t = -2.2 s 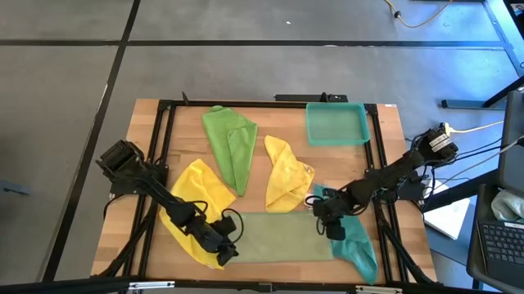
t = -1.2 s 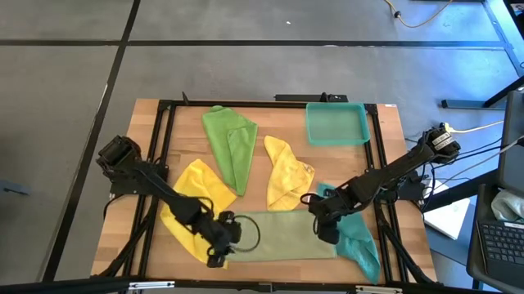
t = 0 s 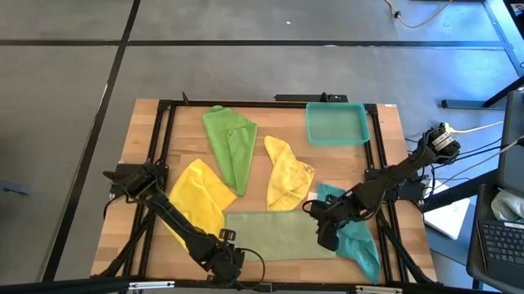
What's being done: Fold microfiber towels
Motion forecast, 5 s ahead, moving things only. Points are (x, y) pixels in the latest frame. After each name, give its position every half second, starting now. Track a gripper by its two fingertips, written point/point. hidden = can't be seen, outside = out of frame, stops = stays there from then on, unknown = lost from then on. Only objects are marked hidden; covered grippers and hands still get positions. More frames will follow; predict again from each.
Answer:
robot's left gripper: (229, 257)/(227, 266) (233, 252)/(232, 261) (234, 258)/(234, 258) (234, 254)/(234, 254) (244, 242)/(244, 242) (246, 244)/(246, 244) (244, 244)/(244, 244) (244, 244)/(244, 244) (253, 237)/(253, 237) stops
robot's right gripper: (317, 234)/(318, 227) (311, 238)/(311, 231) (309, 237)/(310, 230) (294, 240)/(294, 233) (282, 251)/(282, 243) (258, 250)/(263, 237) (250, 249)/(255, 235) (256, 252)/(260, 237) (266, 255)/(270, 240) (255, 242)/(260, 228) (250, 245)/(254, 231)

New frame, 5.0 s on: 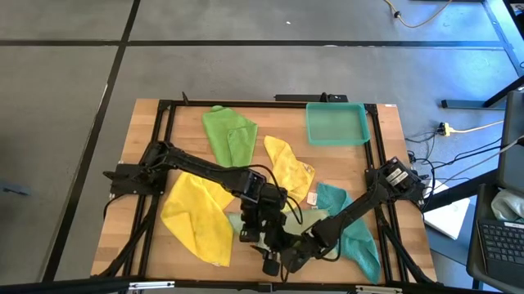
robot's left gripper: (255, 238)/(255, 238) (257, 240)/(257, 240) (255, 240)/(255, 240) (245, 220)/(244, 221) (233, 225)/(229, 232) (235, 241)/(231, 253) (239, 237)/(237, 249) (241, 235)/(239, 247) (239, 230)/(239, 241) (239, 231)/(239, 240) (235, 236)/(235, 236)
robot's right gripper: (250, 245)/(254, 231) (249, 241)/(251, 233) (250, 241)/(250, 240) (249, 244)/(249, 243) (250, 241)/(250, 241) (249, 239)/(249, 238) (250, 238)/(250, 237) (247, 235)/(248, 234) (246, 234)/(247, 233) (246, 234)/(247, 233) (248, 241)/(248, 240)

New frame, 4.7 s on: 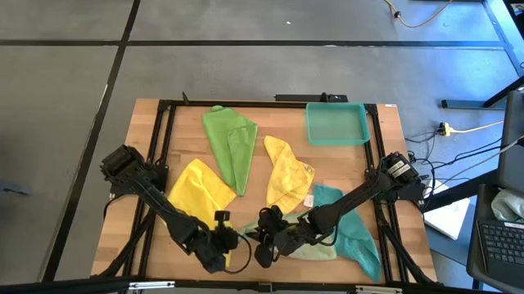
pale green towel: (287, 236) (289, 239) (292, 240) (293, 241) (293, 241) (297, 242) (300, 243) (304, 244) stops
robot's left gripper: (237, 238)/(236, 241) (236, 232)/(236, 232) (246, 228)/(246, 228) (250, 231)/(250, 231) (243, 233)/(243, 233) (245, 232)/(245, 232) (262, 233)/(262, 233) (291, 236)/(291, 236) (302, 226)/(302, 226) (308, 227)/(308, 227) (315, 226)/(315, 226)
robot's right gripper: (246, 234)/(247, 233) (252, 254)/(252, 253) (256, 260)/(256, 260) (267, 262)/(268, 261) (263, 264)/(263, 261) (262, 262)/(262, 259) (281, 265)/(281, 265) (299, 272)/(300, 272) (319, 263)/(320, 262) (326, 265)/(327, 264) (329, 265)/(330, 264)

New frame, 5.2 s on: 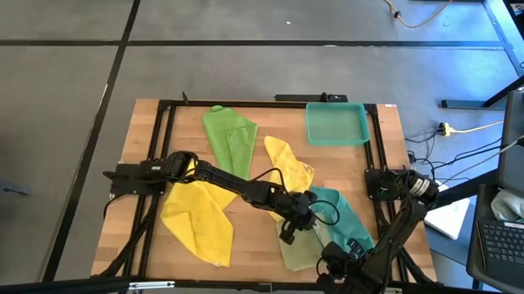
robot's left gripper: (315, 226)/(315, 226) (316, 225)/(313, 230) (307, 210)/(305, 216) (294, 223)/(292, 229) (283, 211)/(281, 218) (255, 208)/(254, 216) (251, 203)/(251, 211) (253, 194)/(255, 202) stops
robot's right gripper: (330, 263)/(331, 262) (327, 274)/(331, 269) (336, 280)/(340, 275) (346, 291)/(350, 287) (342, 244)/(350, 239) (330, 243)/(338, 241) (326, 237)/(337, 235) (326, 231)/(335, 229) (323, 231)/(330, 229) (323, 229)/(328, 227) (323, 228)/(323, 228)

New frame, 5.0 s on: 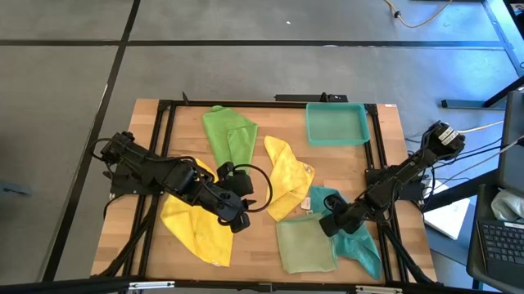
robot's left gripper: (253, 193)/(255, 201) (253, 193)/(255, 201) (253, 193)/(255, 201) (254, 194)/(256, 201) (257, 191)/(259, 198) (250, 195)/(253, 202) (269, 224)/(273, 225) (277, 237)/(283, 237) (274, 236)/(282, 237) (280, 234)/(289, 234) (284, 227)/(290, 227)
robot's right gripper: (323, 228)/(323, 228) (313, 226)/(313, 226) (322, 223)/(322, 223) (315, 215)/(317, 213) (307, 224)/(308, 221) (313, 235)/(313, 229) (315, 225)/(315, 214) (335, 217)/(335, 206) (343, 214)/(343, 204) stops

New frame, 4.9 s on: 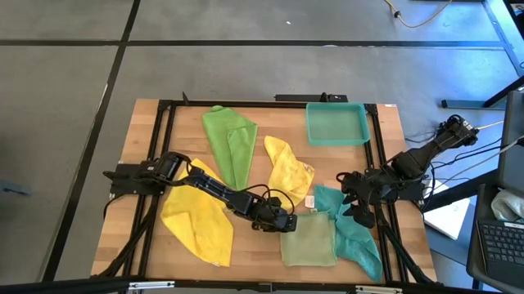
pale green towel: (308, 239) (311, 236) (310, 235) (307, 234) (304, 232) (301, 230) (309, 205) (310, 153) (318, 125) (327, 121) (332, 121)
robot's left gripper: (283, 228)/(290, 228) (290, 221)/(290, 221) (300, 225)/(300, 225) (301, 220)/(301, 220) (302, 222)/(302, 222) (299, 215)/(299, 215) (276, 182)/(278, 186) (257, 142)/(260, 146) stops
robot's right gripper: (344, 216)/(343, 205) (344, 215)/(343, 203) (333, 209)/(330, 197) (316, 216)/(311, 202) (310, 232)/(304, 221) (308, 227)/(308, 226) (312, 203)/(312, 203) (309, 149)/(309, 149) (314, 118)/(314, 118) (329, 120)/(329, 120) (336, 119)/(336, 118)

